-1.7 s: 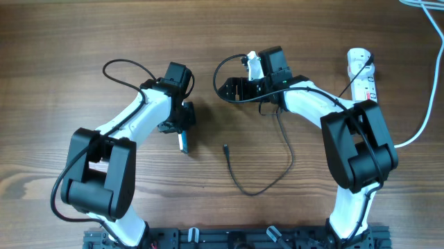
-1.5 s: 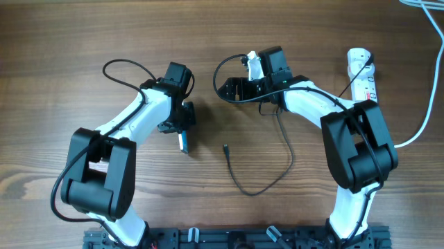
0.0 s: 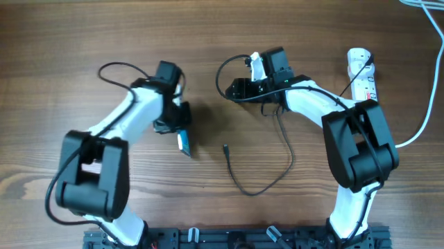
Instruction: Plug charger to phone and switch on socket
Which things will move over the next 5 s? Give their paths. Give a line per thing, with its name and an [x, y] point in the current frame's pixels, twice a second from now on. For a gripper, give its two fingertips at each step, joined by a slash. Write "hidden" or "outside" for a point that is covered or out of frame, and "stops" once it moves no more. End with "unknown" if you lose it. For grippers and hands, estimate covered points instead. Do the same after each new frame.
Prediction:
blue-screen Galaxy phone: [182, 132] [164, 112] [157, 104] [157, 104] [157, 104] [157, 104] [157, 104] [157, 104] [157, 104] [157, 104] [141, 98]
black charger cable plug: [226, 150] [226, 150] [228, 152] [231, 145] [232, 140] [230, 140] [227, 141] [226, 141] [226, 140] [224, 140] [209, 142]
robot's left gripper: [183, 128]/[184, 128] [163, 101]/[163, 101] [162, 99]/[162, 99] [162, 99]/[162, 99] [162, 99]/[162, 99] [162, 99]/[162, 99] [162, 99]/[162, 99] [162, 99]/[162, 99] [162, 99]/[162, 99] [162, 99]/[162, 99] [151, 90]/[151, 90]
robot's right gripper: [228, 94]/[244, 94] [240, 137]/[258, 134] [222, 170]/[242, 159] [237, 154]/[237, 154] [222, 143]/[239, 137] [227, 136]/[234, 134] [219, 144]/[228, 141] [212, 143]/[240, 134] [222, 140]/[230, 138] [220, 142]/[227, 140] [207, 150]/[207, 150]

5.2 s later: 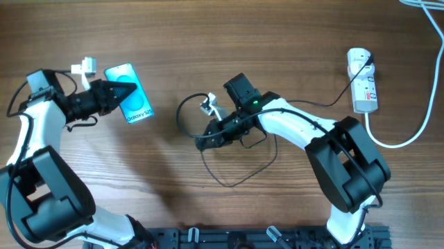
blue-screen Galaxy phone: [130, 93] [154, 93] [166, 92] [166, 92] [166, 91] [166, 90] [164, 88] [161, 87] stops
black charger cable plug: [200, 143] [180, 138] [177, 133] [176, 132] [176, 130] [175, 129] [175, 126] [174, 124] [173, 123] [167, 122] [194, 130]
robot's left gripper: [135, 86]/[135, 86] [160, 86]/[160, 86] [173, 86]/[173, 86] [173, 86]/[173, 86] [173, 85]/[173, 85] [172, 84]/[172, 84] [171, 83]/[171, 83] [169, 81]/[169, 81] stops
robot's right gripper: [197, 147]/[198, 147] [180, 140]/[180, 140] [176, 134]/[176, 134] [175, 134]/[175, 134] [174, 133]/[174, 133] [175, 131]/[175, 131] [175, 129]/[175, 129] [174, 127]/[174, 127] [174, 126]/[174, 126] [167, 125]/[167, 125] [179, 126]/[179, 126]

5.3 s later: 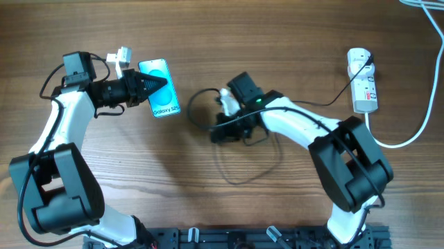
blue-screen Galaxy phone: [159, 88] [159, 89] [158, 89] [158, 89] [158, 85] [159, 82] [162, 81] [165, 82] stops
black charger cable plug: [215, 136] [269, 132] [271, 134] [271, 134] [231, 128] [191, 123] [173, 122] [171, 123] [172, 122] [175, 121] [176, 120]
robot's left gripper: [165, 82]/[165, 82] [164, 82]/[164, 82] [164, 82]/[164, 82] [164, 82]/[164, 82] [163, 75]/[163, 75] [166, 75]/[166, 74] [166, 75]/[166, 75] [173, 76]/[173, 76] stops
robot's right gripper: [214, 139]/[215, 139] [270, 136]/[270, 136] [271, 138]/[276, 138] [270, 139]/[271, 139] [210, 131]/[210, 131] [177, 128]/[177, 128] [171, 128]/[171, 128] [171, 127]/[171, 127] [172, 124]/[172, 124] [175, 128]/[175, 128] [176, 126]/[176, 126]

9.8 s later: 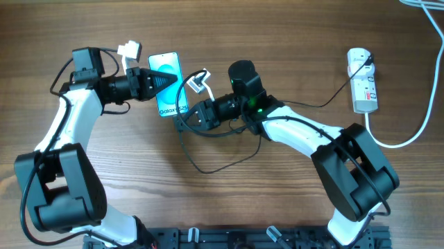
blue-screen Galaxy phone: [169, 84] [168, 84] [170, 85] [171, 87] [172, 87] [172, 87] [172, 87] [175, 88] [182, 91] stops
black charger cable plug: [176, 121] [176, 120] [177, 121] [178, 123] [178, 124] [178, 124] [178, 124] [181, 125] [187, 129] stops
robot's left gripper: [176, 79]/[176, 79] [175, 78]/[175, 78] [175, 77]/[175, 77] [179, 81]/[179, 81] [179, 81]/[179, 81] [178, 81]/[178, 81] [178, 81]/[178, 81] [178, 81]/[178, 81] [190, 85]/[190, 85] stops
robot's right gripper: [176, 125]/[176, 125] [176, 124]/[176, 124] [176, 122]/[176, 122] [181, 98]/[188, 97] [184, 120]/[186, 117] [176, 131]/[180, 129] [199, 114]/[206, 113] [200, 133]/[203, 125] [201, 130]/[203, 128] [195, 132]/[198, 131] [192, 135]/[195, 134]

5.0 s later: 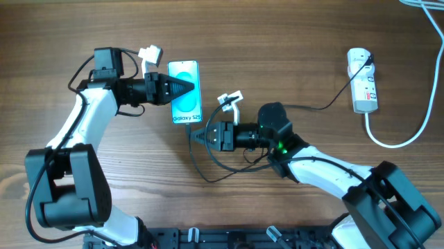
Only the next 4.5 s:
robot's right gripper: [192, 135]/[195, 134] [189, 135]/[192, 134] [190, 134]/[191, 133] [190, 133]/[190, 133] [190, 132]/[191, 132] [190, 132]/[190, 132] [190, 131]/[190, 131] [190, 131]/[190, 131] [191, 115]/[199, 113] [222, 108]/[235, 117]

